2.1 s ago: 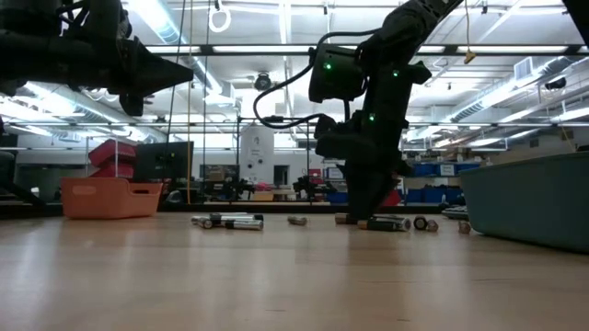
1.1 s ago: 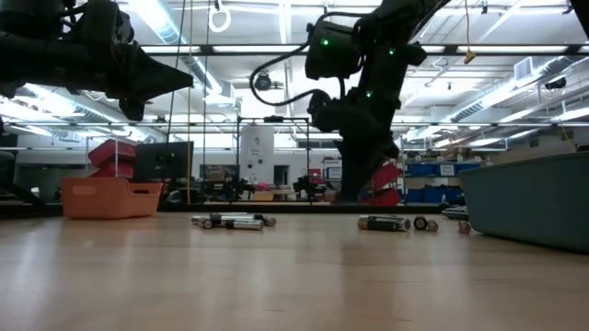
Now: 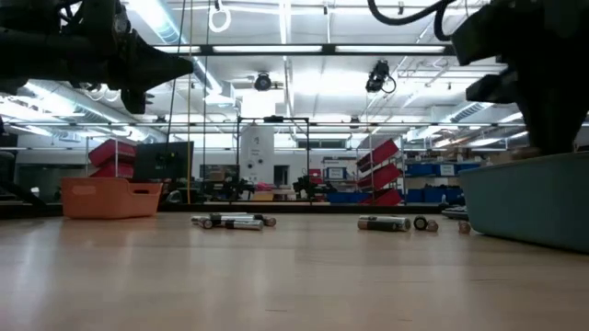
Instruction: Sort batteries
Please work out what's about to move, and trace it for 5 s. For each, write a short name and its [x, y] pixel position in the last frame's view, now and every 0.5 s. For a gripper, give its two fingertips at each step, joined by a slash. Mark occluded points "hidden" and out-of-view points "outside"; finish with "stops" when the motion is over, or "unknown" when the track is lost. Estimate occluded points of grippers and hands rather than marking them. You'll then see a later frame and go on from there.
robot's left gripper: [192, 67]/[192, 67] [192, 65]/[192, 65] [192, 67]/[192, 67] [192, 70]/[192, 70] [192, 71]/[192, 71] [192, 73]/[192, 73] [191, 81]/[191, 81] [191, 84]/[191, 84] stops
robot's right gripper: [555, 153]/[551, 154] [528, 167]/[518, 169] [514, 158]/[506, 160] [387, 111]/[386, 113] [359, 163]/[361, 164] [395, 181]/[401, 182] [382, 188]/[393, 190] [386, 212]/[401, 213] [383, 211]/[399, 212] [388, 219]/[404, 219] [387, 221]/[402, 222]

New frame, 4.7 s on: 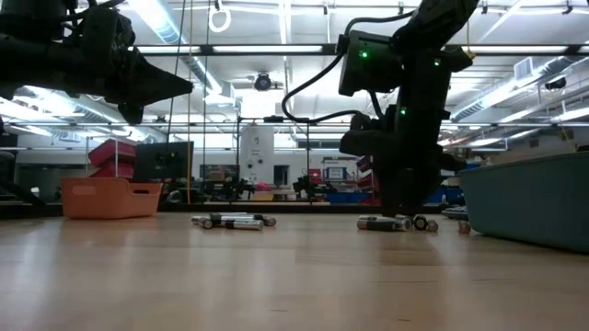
black and copper battery: [400, 221] [399, 221] [404, 221] [404, 221] [398, 186] [453, 128] [517, 145] hidden hidden hidden hidden
black and silver battery: [421, 222] [421, 222] [427, 223] [437, 224] [443, 224] stops
small copper-tipped battery: [432, 225] [432, 225] [439, 225] [449, 226] [455, 226] stops
robot's left gripper: [191, 87]/[191, 87] [191, 87]/[191, 87] [191, 87]/[191, 87] [191, 87]/[191, 87] [191, 87]/[191, 87] [191, 86]/[191, 86] [192, 75]/[192, 75] [191, 75]/[191, 75] [188, 74]/[188, 74] [190, 79]/[190, 79] [190, 81]/[190, 81]
robot's right gripper: [389, 221]/[404, 222] [386, 225]/[401, 225] [388, 230]/[401, 230] [391, 230]/[393, 230] [382, 196]/[384, 197] [426, 114]/[424, 116] [518, 149]/[513, 150] [524, 163]/[509, 166] [452, 126]/[446, 127] [306, 73]/[305, 74] [250, 108]/[250, 109]

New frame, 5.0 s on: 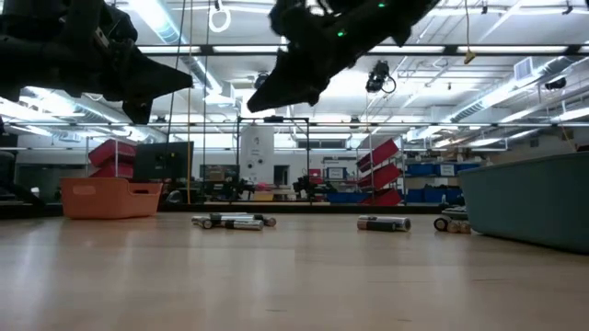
black and copper battery: [247, 219] [247, 219] [247, 219] [248, 219] [250, 219] [256, 200] [301, 167] [407, 152] hidden hidden hidden
black and silver battery: [215, 217] [215, 217] [215, 217] [215, 216] [209, 216] [201, 215] [195, 214] [190, 214] stops
small silver battery: [234, 216] [234, 216] [234, 216] [237, 216] [249, 215] [261, 214] [268, 213] [271, 212] stops
robot's left gripper: [190, 81]/[190, 81] [190, 83]/[190, 83] [190, 86]/[190, 86] [190, 92]/[190, 92] [190, 92]/[190, 92] [190, 92]/[190, 92] [190, 93]/[190, 93] stops
robot's right gripper: [250, 108]/[250, 109] [252, 157]/[253, 158] [241, 177]/[243, 176] [246, 223]/[249, 220] [254, 225]/[255, 224] [258, 215]/[259, 214] [298, 162]/[298, 162] [411, 143]/[409, 144] [509, 161]/[504, 164] [473, 152]/[469, 155] [331, 73]/[332, 75]

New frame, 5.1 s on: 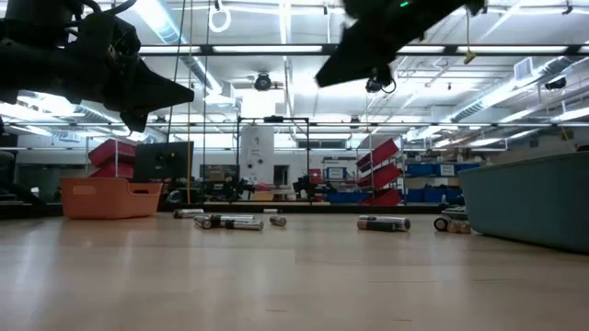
black and copper battery: [278, 221] [278, 221] [278, 221] [278, 221] [278, 221] [278, 222] [278, 198] [279, 178] hidden hidden hidden
robot's right gripper: [315, 83]/[317, 84] [273, 162]/[277, 162] [276, 184]/[284, 183] [276, 204]/[287, 202] [278, 216]/[289, 215] [279, 229]/[288, 228] [275, 237]/[276, 237] [281, 162]/[282, 162] [407, 102]/[407, 103] [503, 151]/[497, 155] [425, 91]/[422, 96]

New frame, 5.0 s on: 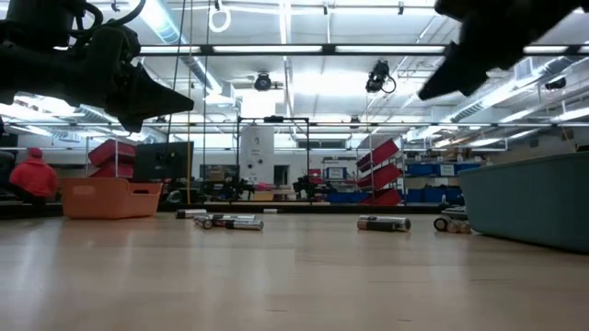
black and copper battery: [379, 225] [379, 225] [379, 225] [379, 225] [379, 225] [381, 226] [385, 227] [386, 227] [386, 227] [405, 228] [408, 228]
robot's left gripper: [192, 105]/[192, 105] [192, 105]/[192, 105] [192, 105]/[192, 105] [191, 107]/[191, 107] [190, 114]/[190, 114] [190, 115]/[190, 115] [190, 115]/[190, 115] [190, 116]/[190, 116] [190, 117]/[190, 117] [187, 123]/[187, 123] [187, 123]/[187, 123]
robot's right gripper: [425, 91]/[422, 96] [370, 125]/[370, 126] [355, 164]/[355, 164] [361, 187]/[358, 183] [365, 214]/[360, 208] [375, 224]/[370, 221] [381, 224]/[374, 222] [387, 201]/[381, 200] [372, 207]/[364, 205] [394, 257]/[385, 252] [376, 227]/[376, 227]

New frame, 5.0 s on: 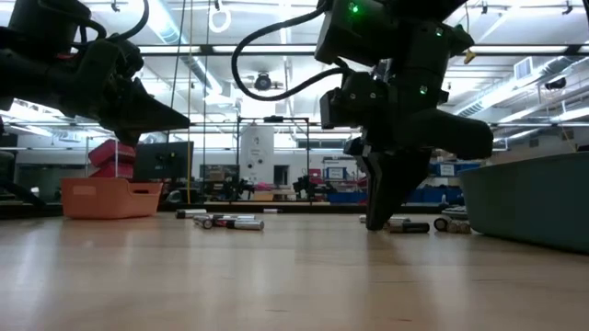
black and copper battery: [408, 228] [408, 228] [408, 228] [408, 228] [409, 228] [391, 193] [485, 125] hidden hidden hidden hidden
teal plastic bin: [536, 200] [536, 200] [536, 200] [536, 200] [536, 200] [536, 200] [536, 200] [536, 200] [550, 200] [565, 200] [580, 200]
robot's right gripper: [376, 227]/[376, 227] [400, 134]/[400, 134] [414, 215]/[409, 213] [406, 229]/[398, 224] [407, 235]/[404, 234] [387, 195]/[386, 195] [481, 126]/[480, 126] [527, 170]/[522, 171] [446, 141]/[443, 143] [457, 197]/[457, 197] [474, 199]/[474, 199]

